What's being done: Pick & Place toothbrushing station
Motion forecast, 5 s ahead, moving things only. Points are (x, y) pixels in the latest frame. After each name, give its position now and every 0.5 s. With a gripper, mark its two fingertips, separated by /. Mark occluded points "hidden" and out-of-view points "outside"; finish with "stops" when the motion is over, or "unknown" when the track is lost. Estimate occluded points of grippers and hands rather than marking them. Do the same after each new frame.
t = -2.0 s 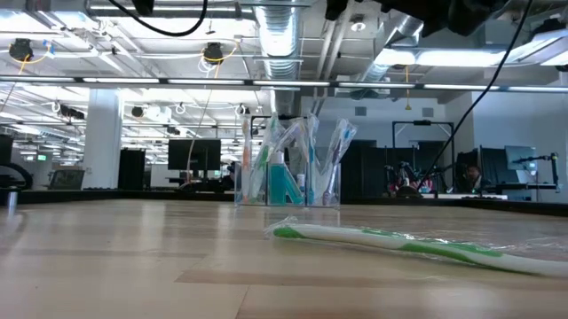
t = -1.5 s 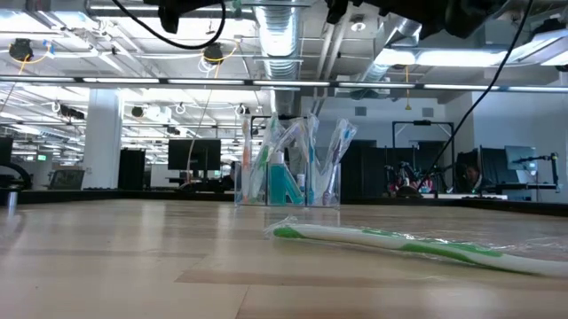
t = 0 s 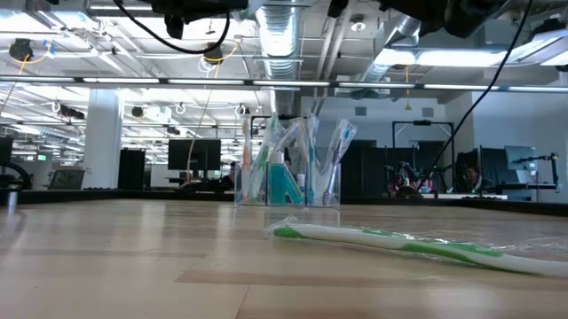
wrapped light blue toothbrush: (256, 5) (271, 27) (286, 50) (304, 63) (324, 74) (334, 90) (330, 112) (325, 139) (323, 149) stops
robot's left gripper: (247, 1)/(247, 1) (245, 6)/outside (244, 9)/(247, 1) (244, 13)/(247, 5) stops
robot's right gripper: outside outside (293, 6)/(293, 6) (295, 46)/(295, 47) (319, 60)/(319, 60) (330, 76)/(330, 76) (322, 95)/(322, 95) (314, 121)/(314, 121) (313, 131)/(314, 132) stops

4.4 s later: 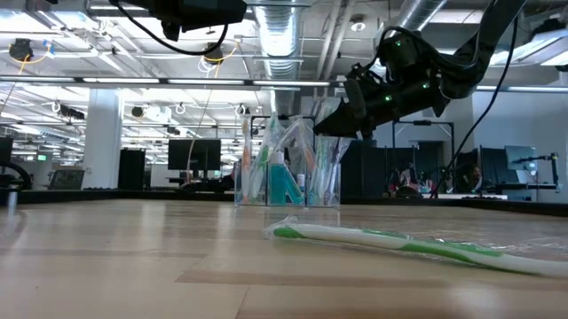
robot's left gripper: (243, 15)/(246, 7) (243, 15)/(246, 7) (243, 15)/(246, 7) (243, 15)/(246, 7) (243, 15)/(246, 8) (243, 15)/(246, 7) (246, 7)/outside (239, 20)/(237, 10) (253, 65)/(247, 57) (294, 102)/(288, 94) (315, 172)/(305, 168)
robot's right gripper: (313, 130)/(314, 132) (313, 130)/(314, 131) (312, 128)/(313, 130) (312, 127)/(316, 133) (319, 105)/(323, 113) (329, 85)/(333, 93) (329, 74)/(331, 84) (333, 65)/(330, 76) (340, 54)/(333, 68) stops

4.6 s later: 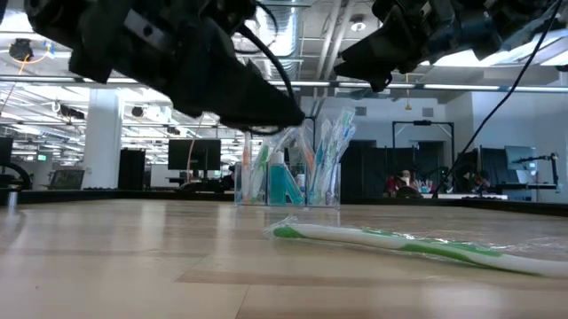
wrapped green and white toothbrush: (428, 247) (428, 247) (428, 247) (428, 247) (428, 245) (426, 242) (399, 192) (365, 130) (332, 67) (273, 15) (271, 5)
robot's left gripper: (302, 116)/(295, 108) (312, 177)/(302, 174) (316, 181)/(307, 178) (322, 181)/(308, 179) (340, 237)/(326, 249) (319, 257)/(311, 265) (311, 224)/(310, 225) (319, 197)/(318, 197) (264, 111)/(263, 110) (238, 35)/(237, 33) (260, 24)/(259, 22)
robot's right gripper: (341, 56)/(335, 69) (342, 58)/(335, 71) (341, 57)/(335, 70) (342, 58)/(335, 71) (343, 62)/(337, 75) (344, 64)/(337, 76) (344, 65)/(338, 76) (345, 67)/(339, 78) (344, 67)/(339, 78) (341, 62)/(335, 72) (333, 12)/(327, 26)

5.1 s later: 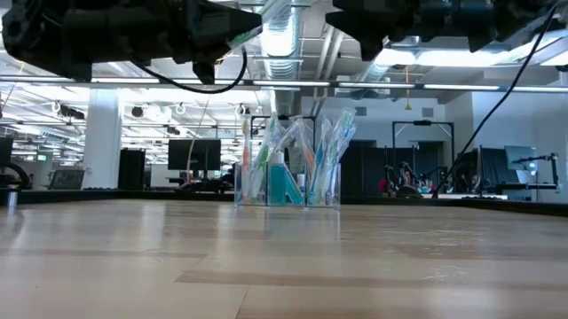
wrapped green and white toothbrush: (274, 4) (282, 4) (292, 4) (305, 4) (316, 4) (318, 4) (316, 4) (316, 4) (319, 4) (324, 15) (325, 58)
robot's left gripper: (262, 24)/(262, 22) (270, 19)/(270, 17) (272, 27)/(272, 25) (286, 18)/(287, 17) (296, 36)/(296, 35) (296, 34)/(296, 33) (296, 33)/(296, 32) (296, 34)/(296, 30) (291, 45)/(294, 37) (265, 33)/(266, 20) (261, 37)/(262, 24)
robot's right gripper: (332, 3)/(326, 17) outside outside outside outside outside outside outside outside outside (323, 39)/(323, 39)

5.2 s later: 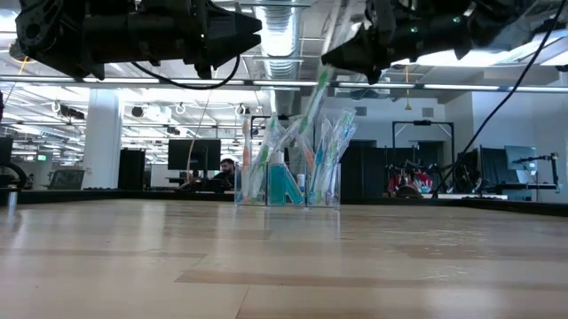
wrapped green and white toothbrush: (326, 75) (326, 90) (325, 108) (318, 139) (318, 145) stops
robot's right gripper: (322, 59)/(322, 59) (325, 76)/(325, 76) (322, 97)/(322, 97) (313, 120)/(313, 120) (313, 128)/(313, 128) (312, 127)/(314, 129) (313, 128)/(315, 129) (313, 128)/(315, 129) (313, 127)/(315, 129) (311, 126)/(316, 130) (310, 122)/(316, 127)

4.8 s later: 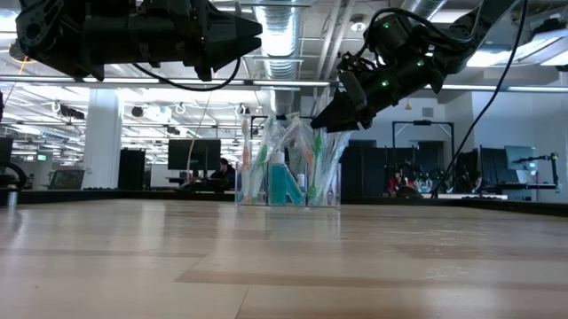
robot's left gripper: (262, 40)/(263, 28) (262, 41)/(263, 29) (262, 41)/(263, 29) (262, 43)/(263, 31) (262, 46)/(263, 34) (262, 46)/(263, 34) (261, 42)/(262, 30) (248, 10)/outside (214, 30)/(216, 17) (205, 40)/(205, 29) (194, 52)/(193, 44)
robot's right gripper: (311, 125)/(317, 131) (311, 119)/(316, 125) (308, 113)/(312, 118) (303, 103)/(308, 110) (302, 87)/(306, 94) (318, 66)/(321, 74) (347, 36)/(345, 45) (353, 62)/(351, 71) (351, 37)/(348, 46) (392, 29)/(388, 39) (428, 46)/(424, 54)

